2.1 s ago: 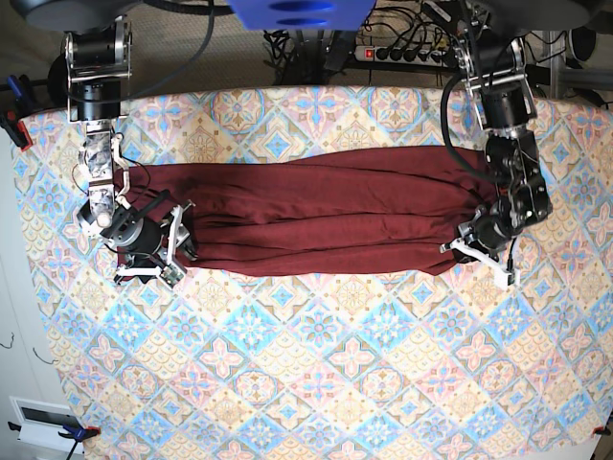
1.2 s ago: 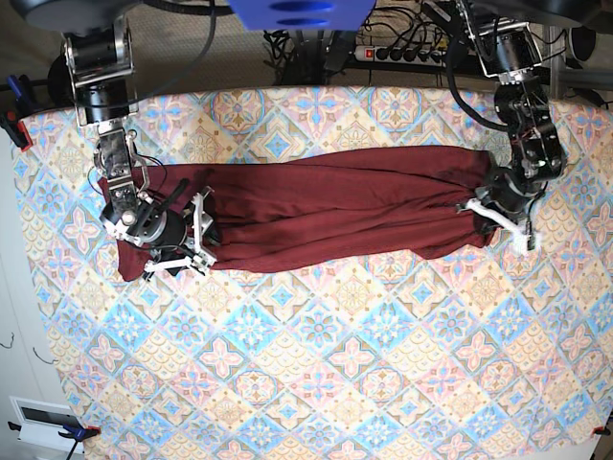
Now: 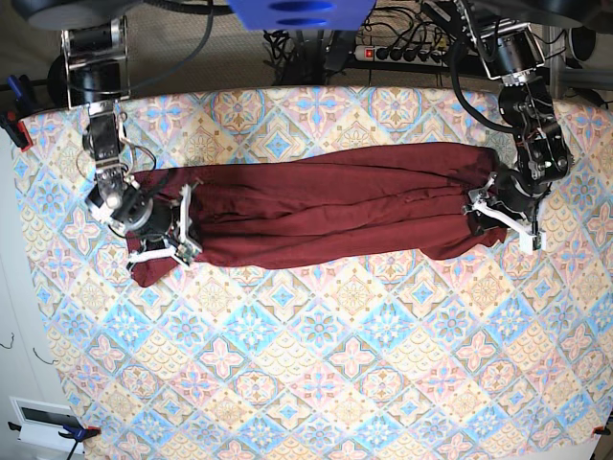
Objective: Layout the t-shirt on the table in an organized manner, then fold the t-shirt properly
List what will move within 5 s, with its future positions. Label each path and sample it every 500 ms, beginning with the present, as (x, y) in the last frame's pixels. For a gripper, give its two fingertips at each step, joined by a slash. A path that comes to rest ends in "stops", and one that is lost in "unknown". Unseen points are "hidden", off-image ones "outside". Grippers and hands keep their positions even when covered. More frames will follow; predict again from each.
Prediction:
maroon t-shirt: (311, 206) (310, 205) (310, 205) (310, 205) (307, 205) (334, 206) (343, 207) (325, 208) (322, 208) (316, 208) (315, 208)
robot's left gripper: (497, 217)/(474, 223) (520, 210)/(500, 219) (517, 195)/(495, 203) (511, 187)/(482, 200) (448, 190)/(440, 192) (507, 196)/(504, 197) (515, 216)/(511, 217) (418, 200)/(414, 200) (381, 207)/(377, 208) (384, 214)/(361, 212) (448, 202)/(424, 206)
robot's right gripper: (189, 244)/(188, 244) (173, 213)/(173, 213) (179, 200)/(165, 216) (180, 200)/(165, 216) (181, 201)/(165, 216) (183, 209)/(167, 225) stops

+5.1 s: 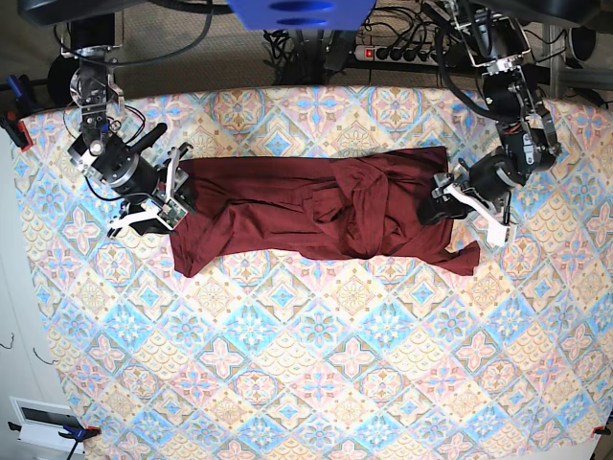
maroon t-shirt: (315, 208) (311, 208) (305, 208) (298, 208) (295, 208) (295, 208) (294, 208) (292, 208) (289, 208) stops
robot's left gripper: (446, 206)/(422, 210) (406, 200)/(404, 201) (364, 207)/(362, 207) (323, 209)/(318, 208) (425, 222)/(405, 225) (445, 216)/(426, 218) (445, 231)/(431, 242) (373, 267)/(372, 268) (260, 226)/(259, 225) (287, 208)/(270, 202) (369, 236)/(351, 235)
robot's right gripper: (185, 208)/(169, 225) (185, 208)/(169, 225) (185, 208)/(169, 225) (185, 208)/(169, 224) (183, 205)/(167, 221) (166, 220)/(149, 230) (170, 227)/(152, 236) (170, 226)/(152, 235) (169, 229)/(152, 238) (163, 230)/(146, 239) (174, 215)/(151, 227)

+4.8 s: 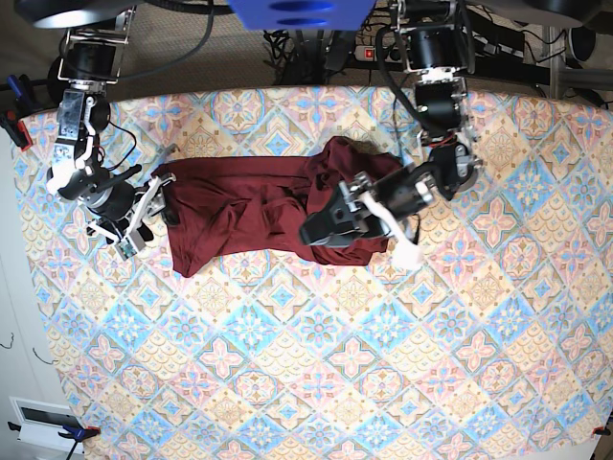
maroon t-shirt: (285, 205) (284, 205) (282, 205) (275, 205) (272, 205) (272, 204) (274, 204) (278, 203) (269, 205) (264, 211) (279, 213)
robot's left gripper: (323, 232)/(303, 229) (384, 223)/(365, 225) (335, 203)/(330, 202) (310, 203)/(301, 199) (343, 210)/(323, 205) (343, 207)/(323, 202) (343, 207)/(323, 202) (344, 207)/(323, 203) (362, 229)/(344, 230) (386, 226)/(371, 229) (368, 207)/(351, 207)
robot's right gripper: (173, 213)/(150, 225) (188, 225)/(167, 231) (189, 219)/(168, 224) (189, 219)/(169, 225) (186, 218)/(166, 221) (175, 217)/(156, 217) (220, 204)/(202, 208) (217, 201)/(213, 202) (180, 213)/(178, 214) (178, 249)/(176, 251) (275, 214)/(273, 217)

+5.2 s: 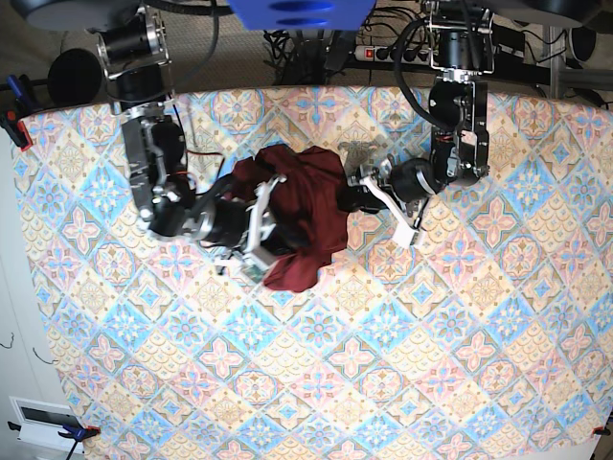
maroon t-shirt: (290, 212) (296, 204) (301, 207) (304, 205) (309, 202) (310, 201) (309, 201) (303, 206) (297, 211) stops
robot's left gripper: (358, 198)/(339, 196) (351, 195)/(331, 193) (391, 205)/(372, 204) (381, 216)/(362, 217) (358, 268)/(338, 268) (354, 213)/(348, 212) (330, 177)/(330, 176) (329, 181)/(328, 180) (330, 188)/(330, 187) (329, 196)/(329, 195) (301, 154)/(301, 154)
robot's right gripper: (304, 227)/(301, 230) (344, 216)/(333, 237) (275, 244)/(258, 263) (292, 186)/(287, 196) (277, 196)/(273, 206) (257, 262)/(251, 272) (291, 264)/(291, 265) (278, 257)/(277, 258) (210, 271)/(210, 272) (234, 282)/(233, 283) (295, 248)/(295, 249)

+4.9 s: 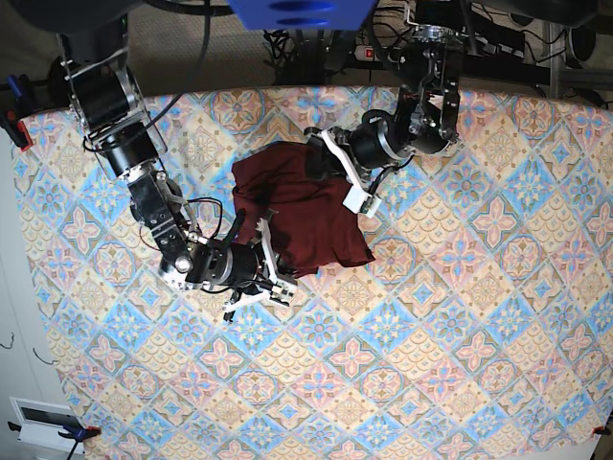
maroon t-shirt: (297, 211) (290, 217) (263, 230) (255, 234) (261, 236) (262, 228) (262, 226) (262, 226) (260, 226) (286, 225) (302, 225)
robot's left gripper: (307, 164)/(306, 164) (300, 163)/(300, 163) (303, 205)/(303, 205) (298, 224)/(298, 224) (294, 236)/(294, 236) (304, 263)/(304, 263) (273, 250)/(272, 250) (263, 227)/(247, 223) (290, 225)/(264, 224) (308, 226)/(305, 226) (328, 208)/(326, 209)
robot's right gripper: (283, 265)/(283, 266) (287, 247)/(286, 247) (200, 269)/(199, 270) (174, 262)/(174, 263) (214, 230)/(213, 230) (187, 212)/(187, 213) (170, 226)/(169, 226) (170, 226)/(169, 227) (171, 226)/(171, 226) (172, 225)/(171, 225) (196, 234)/(196, 235)

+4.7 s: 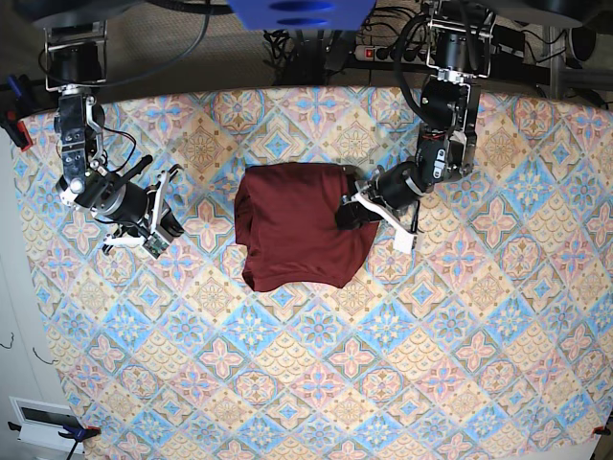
maroon t-shirt: (304, 225) (301, 224) (302, 222) (303, 220) (299, 220) (255, 217) (188, 212) (175, 214) (169, 216) (163, 217) (160, 217)
robot's left gripper: (332, 219)/(329, 219) (330, 207)/(328, 208) (342, 214)/(326, 215) (423, 213)/(411, 224) (434, 211)/(422, 222) (436, 222)/(424, 233) (432, 224)/(420, 235) (420, 227)/(412, 235) (412, 227)/(405, 232) (399, 229)/(391, 234) (386, 202)/(376, 203)
robot's right gripper: (173, 224)/(172, 225) (224, 230)/(224, 230) (265, 214)/(264, 215) (329, 211)/(329, 212) (369, 212)/(368, 212) (301, 217)/(301, 217) (231, 223)/(231, 223) (247, 192)/(247, 192) (214, 178)/(214, 178) (192, 173)/(192, 173) (202, 156)/(202, 156)

